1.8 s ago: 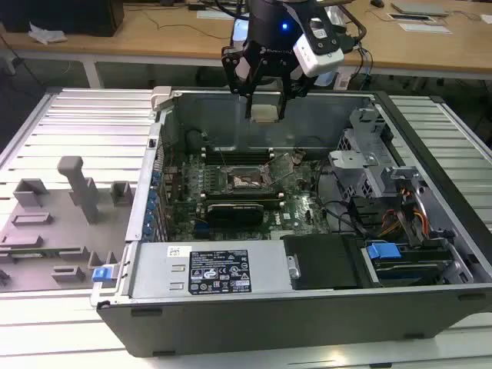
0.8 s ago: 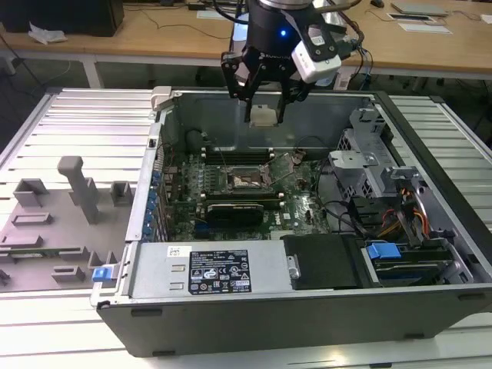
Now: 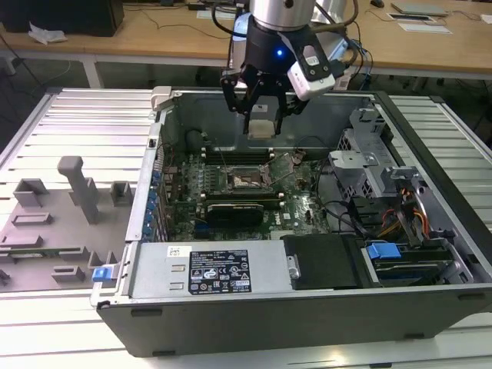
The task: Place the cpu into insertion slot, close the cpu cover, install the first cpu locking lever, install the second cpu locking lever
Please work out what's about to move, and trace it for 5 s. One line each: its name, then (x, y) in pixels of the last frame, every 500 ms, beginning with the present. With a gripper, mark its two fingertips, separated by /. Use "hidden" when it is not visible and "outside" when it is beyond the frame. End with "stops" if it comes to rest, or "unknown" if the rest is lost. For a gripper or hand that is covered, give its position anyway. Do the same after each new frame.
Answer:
silver square CPU: (261, 129) (260, 133) (260, 137) (260, 139) (260, 140) (261, 142) (261, 143) (261, 145) stops
gripper: (275, 132)/(248, 131) (274, 136)/(247, 135) (273, 141)/(247, 139) (273, 143)/(247, 140) (274, 145)/(248, 141) (274, 147)/(250, 141) (275, 150)/(251, 142) (275, 152)/(253, 142) (276, 154)/(255, 142) stops

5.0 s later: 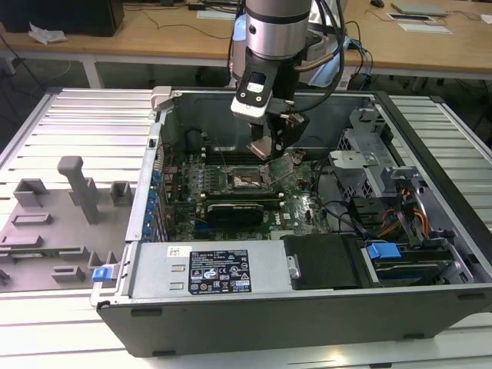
silver square CPU: (262, 148) (263, 150) (263, 151) (264, 153) (264, 156) (264, 159) (258, 163) (254, 165) (252, 166) stops
gripper: (275, 157)/(258, 143) (275, 159)/(260, 143) (274, 161)/(263, 145) (273, 163)/(265, 146) (272, 167)/(266, 149) (269, 171)/(265, 154) (262, 175)/(259, 157) (256, 176)/(253, 159) (255, 177)/(252, 160) stops

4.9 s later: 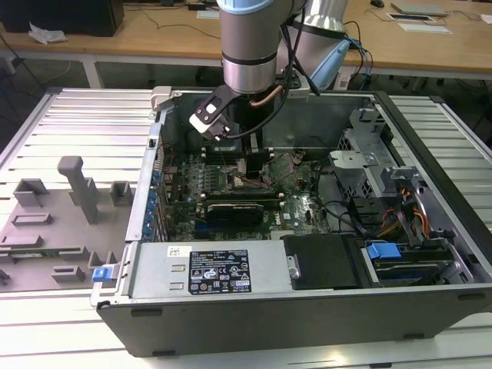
silver square CPU: (250, 168) (249, 169) (249, 169) (248, 170) (248, 172) (247, 173) stops
gripper: (252, 178)/(250, 161) (252, 179)/(249, 162) (251, 180)/(248, 163) (250, 181)/(247, 164) (249, 182)/(246, 166) (248, 184)/(246, 168) stops

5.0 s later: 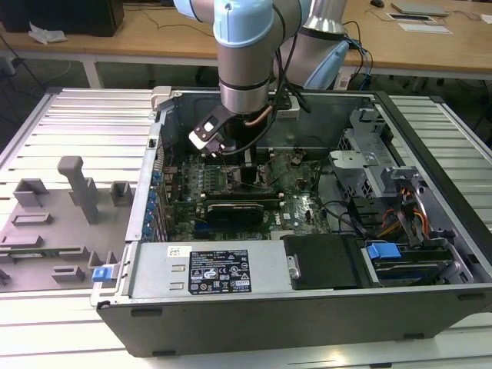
gripper: (247, 188)/(246, 171) (247, 188)/(246, 171) (247, 188)/(246, 171) (247, 188)/(245, 169) (248, 185)/(246, 167) (248, 185)/(246, 167) (247, 182)/(246, 172) stops

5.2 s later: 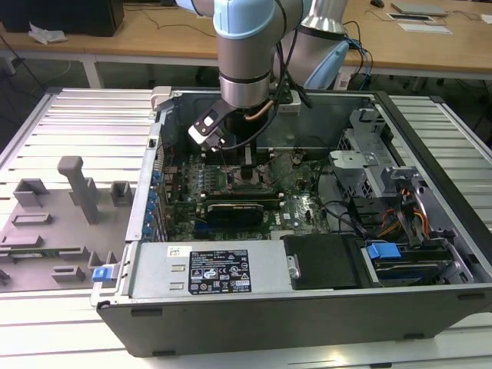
gripper: (247, 177)/(247, 176) (248, 168)/(248, 168) (249, 160)/(249, 160) (249, 157)/(249, 157) (249, 157)/(249, 156) (249, 157)/(249, 157) (250, 156)/(250, 155) (253, 155)/(253, 155) (264, 155)/(264, 155) (274, 155)/(274, 155) (280, 156)/(280, 155)

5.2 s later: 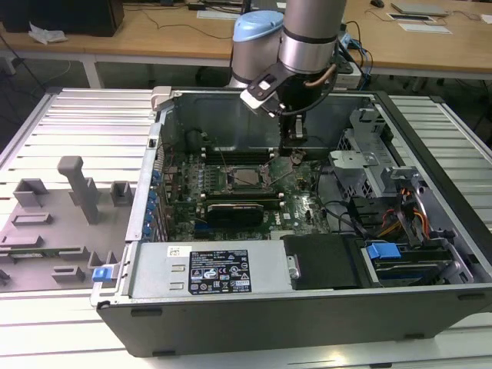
gripper: (283, 156)/(283, 155) (290, 156)/(290, 155) (293, 156)/(293, 155) (293, 156)/(293, 156) (294, 157)/(294, 157) (295, 157)/(295, 157) (299, 158)/(299, 158) (300, 160)/(299, 160) (299, 163)/(299, 162) stops

